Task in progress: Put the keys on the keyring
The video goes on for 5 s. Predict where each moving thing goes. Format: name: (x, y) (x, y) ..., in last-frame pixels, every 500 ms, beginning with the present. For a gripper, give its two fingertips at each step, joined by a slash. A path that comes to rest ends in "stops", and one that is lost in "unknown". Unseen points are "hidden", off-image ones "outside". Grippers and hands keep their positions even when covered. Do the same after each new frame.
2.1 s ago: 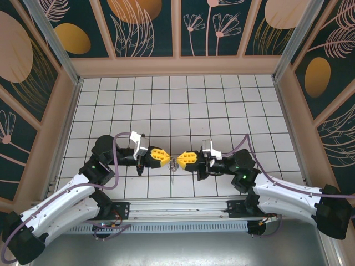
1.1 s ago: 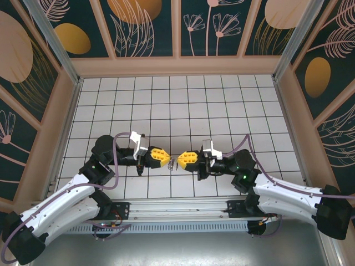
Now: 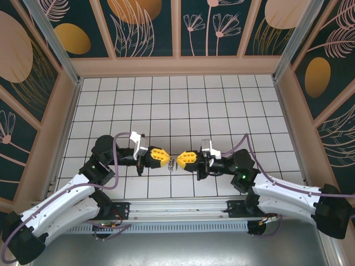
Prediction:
metal plate with keyrings: (171, 167) (171, 167) (172, 167) (172, 167) (171, 167) (172, 167) (172, 167) (172, 167) (173, 166) (174, 161) (178, 154)
key with black tag: (176, 165) (177, 165) (177, 165) (177, 165) (177, 165) (177, 164) (177, 164) (177, 164) (180, 161) (188, 157) (195, 156)
robot's left gripper: (170, 157)/(170, 158) (170, 157)/(170, 158) (170, 158)/(170, 158) (170, 158)/(170, 158) (170, 158)/(170, 158) (170, 158)/(170, 158) (170, 158)/(170, 158) (170, 158)/(170, 159) (171, 156)/(171, 157) (169, 150)/(170, 150) (175, 145)/(175, 146)
robot's right gripper: (178, 159)/(178, 159) (178, 159)/(178, 159) (179, 159)/(179, 159) (178, 158)/(178, 158) (178, 158)/(178, 158) (178, 158)/(178, 158) (177, 159)/(177, 159) (177, 159)/(177, 159) (183, 155)/(183, 155) (189, 152)/(189, 152) (196, 151)/(196, 151)

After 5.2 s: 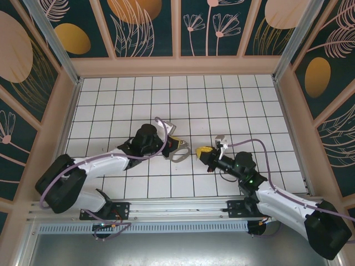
metal plate with keyrings: (180, 152) (170, 150) (163, 149) stops
key with black tag: (197, 155) (199, 155) (201, 155) (201, 155) (203, 155) stops
robot's left gripper: (179, 142)/(179, 142) (178, 148)/(178, 149) (170, 148)/(177, 152) (168, 155)/(175, 161) (176, 153)/(181, 159) (174, 152)/(179, 159) (176, 156)/(179, 163) (175, 158)/(176, 163) (177, 160)/(177, 161) (178, 147)/(179, 148) (173, 155)/(176, 161)
robot's right gripper: (197, 149)/(197, 149) (202, 149)/(202, 149) (203, 149)/(203, 149) (203, 149)/(203, 149) (206, 148)/(206, 148) (206, 153)/(206, 153) (207, 151)/(208, 151) (207, 146)/(211, 147) (210, 146)/(214, 146) stops

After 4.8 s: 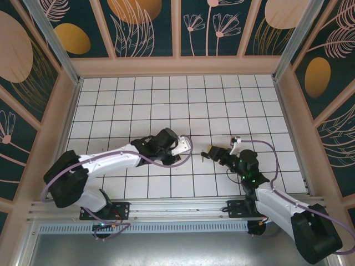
robot's left gripper: (176, 150)/(179, 156) (174, 159)/(176, 166) (175, 159)/(176, 164) (176, 161)/(176, 164) (177, 160)/(177, 160) (175, 147)/(175, 148) (175, 148)/(177, 153) (176, 141)/(180, 144) (176, 144)/(179, 145) (172, 149)/(176, 150) (170, 150)/(174, 152)

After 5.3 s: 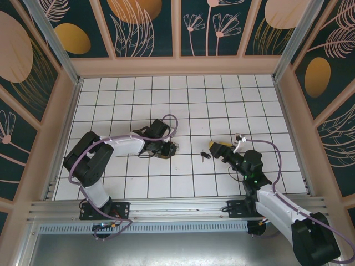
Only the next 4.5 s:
metal plate with keyrings: (163, 148) (163, 146) (164, 144) (164, 142) (168, 152) (172, 162) (179, 169) (182, 162) (177, 159) (175, 161)
robot's left gripper: (170, 150)/(174, 152) (172, 151)/(174, 151) (172, 151)/(174, 151) (171, 142)/(171, 142) (172, 145)/(172, 145) (174, 149)/(174, 149) (178, 151)/(178, 152) stops
robot's right gripper: (210, 142)/(219, 143) (211, 142)/(219, 143) (211, 142)/(219, 143) (210, 143)/(219, 144) (200, 154)/(205, 148) (187, 162)/(189, 152) (184, 160)/(185, 151) (182, 159)/(183, 155) (181, 157)/(181, 157) (179, 154)/(179, 154)

